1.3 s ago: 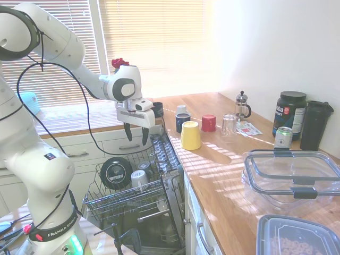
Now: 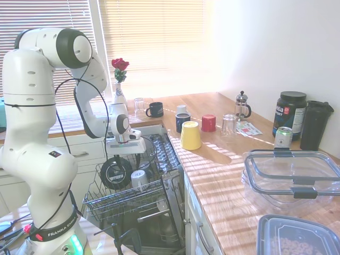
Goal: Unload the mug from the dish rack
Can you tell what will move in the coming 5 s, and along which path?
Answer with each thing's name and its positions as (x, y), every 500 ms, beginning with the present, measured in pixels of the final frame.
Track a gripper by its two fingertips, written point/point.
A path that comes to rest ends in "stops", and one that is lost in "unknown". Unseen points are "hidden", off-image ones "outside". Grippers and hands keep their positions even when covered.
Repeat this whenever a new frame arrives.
white mug: (139, 180) (139, 180) (139, 180) (139, 180) (139, 181) (140, 181) (140, 182) (140, 182) (139, 180) (136, 170) (143, 154)
gripper: (138, 169)/(124, 169) (146, 173)/(132, 175) (147, 179)/(133, 181) (146, 181)/(132, 184) (148, 184)/(134, 187) (151, 185)/(137, 188) (149, 185)/(137, 187) (147, 188)/(141, 189) (143, 188)/(143, 188) (137, 179)/(137, 179) (133, 166)/(133, 166)

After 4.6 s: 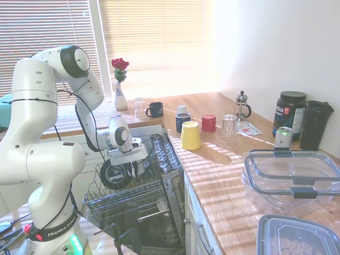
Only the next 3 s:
white mug: (136, 168) (145, 151) (155, 134) (164, 121) (172, 123) (179, 126) (181, 127)
dark blue mug: (183, 123) (183, 123) (183, 123) (183, 123) (186, 122) (192, 121) (194, 121)
gripper: (136, 175)/(136, 175) (134, 163)/(134, 163) (146, 142)/(146, 142) (164, 127)/(164, 127) (170, 131)/(170, 131) (179, 133)/(179, 133) (181, 135)/(181, 135)

